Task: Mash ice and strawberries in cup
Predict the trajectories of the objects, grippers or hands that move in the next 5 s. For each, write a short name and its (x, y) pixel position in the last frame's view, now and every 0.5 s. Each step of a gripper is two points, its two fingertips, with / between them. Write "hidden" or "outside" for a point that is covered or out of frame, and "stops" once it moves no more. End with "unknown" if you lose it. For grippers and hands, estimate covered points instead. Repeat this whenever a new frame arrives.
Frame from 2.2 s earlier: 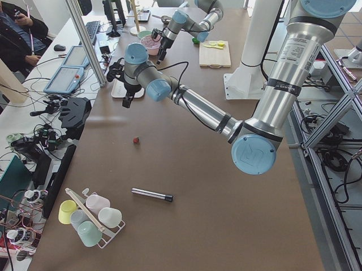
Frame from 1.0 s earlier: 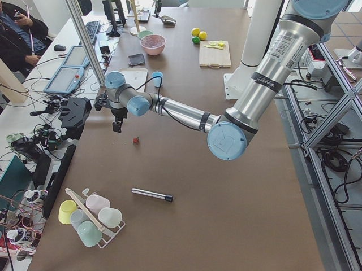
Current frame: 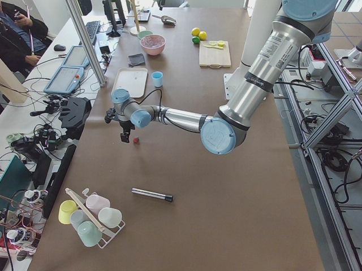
robot's left gripper: (128, 142)/(133, 130) (131, 142)/(136, 130) (132, 143)/(137, 132) (134, 144)/(137, 135) (135, 143)/(137, 138) (131, 130)/(133, 126) (129, 103)/(132, 99) (139, 85)/(141, 81) (147, 79)/(149, 76) (151, 73)/(153, 70) (152, 73)/(154, 69)

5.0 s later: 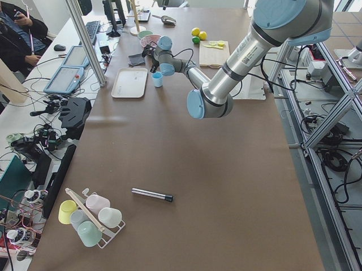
robot's left gripper: (152, 72)/(154, 69) (150, 73)/(155, 64) (141, 79)/(146, 67) (134, 103)/(139, 90) (130, 133)/(136, 120) (128, 160)/(134, 145) (128, 178)/(134, 163) (130, 187)/(137, 172) (135, 196)/(141, 181) (139, 194)/(144, 182) (140, 194)/(144, 184)
robot's right gripper: (163, 9)/(162, 5) (163, 10)/(162, 5) (164, 10)/(163, 6) (165, 11)/(164, 7) (166, 11)/(165, 7) (167, 11)/(166, 6) (167, 10)/(167, 5) (167, 9)/(166, 4) (167, 8)/(167, 3) (169, 6)/(169, 1) (170, 6)/(169, 1)

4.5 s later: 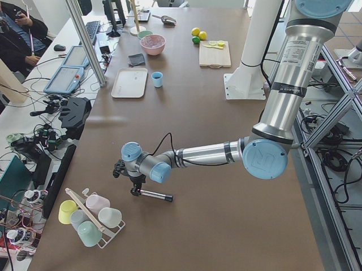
steel muddler with black tip: (153, 195) (153, 194) (148, 188) (141, 179) (131, 151) (118, 115) (118, 91) (122, 70) (132, 65) (142, 63) (145, 62)
robot's left gripper: (139, 194)/(144, 183) (140, 194)/(144, 184) (140, 192)/(143, 186) (133, 184)/(135, 179) (113, 146)/(116, 142) (103, 111)/(106, 107) (102, 85)/(105, 81) (111, 66)/(114, 62) (129, 59)/(132, 56) (137, 56)/(140, 53) (142, 51)/(144, 49)
robot's right gripper: (169, 6)/(169, 1) (170, 6)/(169, 1) (170, 6)/(169, 1) (170, 6)/(169, 1) (170, 7)/(169, 2) (167, 7)/(166, 3) (163, 6)/(162, 1) stops

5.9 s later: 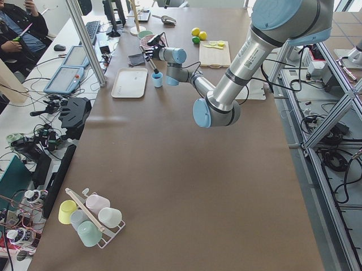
steel muddler with black tip: (149, 60) (150, 62) (150, 64) (150, 64) (149, 59) (149, 60) (148, 62) (149, 63) (149, 62) (149, 60) (139, 62)
robot's left gripper: (143, 53)/(145, 51) (142, 55)/(145, 52) (143, 58)/(146, 56) (144, 60)/(146, 57) (143, 52)/(146, 50) (141, 52)/(144, 50) (142, 56)/(145, 54) (143, 58)/(146, 56) (144, 59)/(146, 57) (145, 59)/(147, 56) (134, 51)/(137, 48)

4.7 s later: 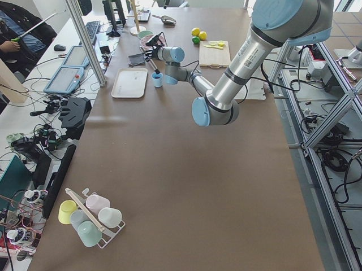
steel muddler with black tip: (149, 60) (134, 64) (133, 92) (134, 124) (135, 155) (142, 171) (150, 184) (152, 187) stops
robot's left gripper: (143, 55)/(146, 52) (126, 56)/(129, 53) (112, 84)/(115, 81) (113, 123)/(115, 119) (121, 156)/(122, 151) (129, 174)/(130, 170) (137, 186)/(139, 181) (141, 188)/(142, 184) (134, 186)/(139, 173) (116, 173)/(121, 156) (109, 145)/(111, 129)
robot's right gripper: (164, 8)/(164, 2) (163, 8)/(163, 1) (163, 8)/(162, 2) (162, 12)/(160, 6) (161, 14)/(160, 8) (161, 15)/(159, 9) (161, 16)/(159, 9) (162, 17)/(160, 10) (162, 17)/(160, 11) (162, 18)/(161, 11) (161, 10)/(159, 3)

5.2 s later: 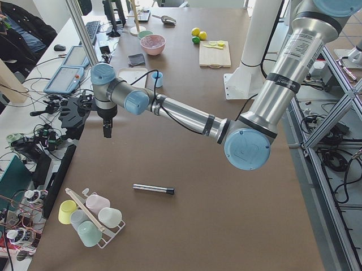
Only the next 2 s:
robot's left gripper: (109, 137)/(110, 121) (110, 130)/(112, 115) (114, 143)/(118, 127) (116, 144)/(120, 129) (115, 140)/(119, 124)

